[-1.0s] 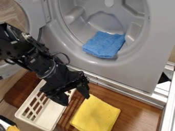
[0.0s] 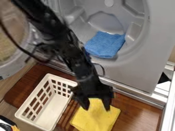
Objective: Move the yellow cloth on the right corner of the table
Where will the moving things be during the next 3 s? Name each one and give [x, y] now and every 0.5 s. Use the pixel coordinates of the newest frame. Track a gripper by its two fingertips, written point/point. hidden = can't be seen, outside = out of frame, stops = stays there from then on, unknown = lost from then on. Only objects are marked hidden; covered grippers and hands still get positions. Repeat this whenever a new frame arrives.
yellow cloth: [95, 116] [95, 116] [95, 116] [111, 115] [127, 115] [138, 116] [139, 117]
black robot gripper: [87, 110]/[108, 111] [87, 116]/[107, 119] [85, 119]/[105, 122] [102, 116]/[121, 119] [119, 113]/[138, 117] [130, 114]/[150, 119] [131, 117]/[151, 123]

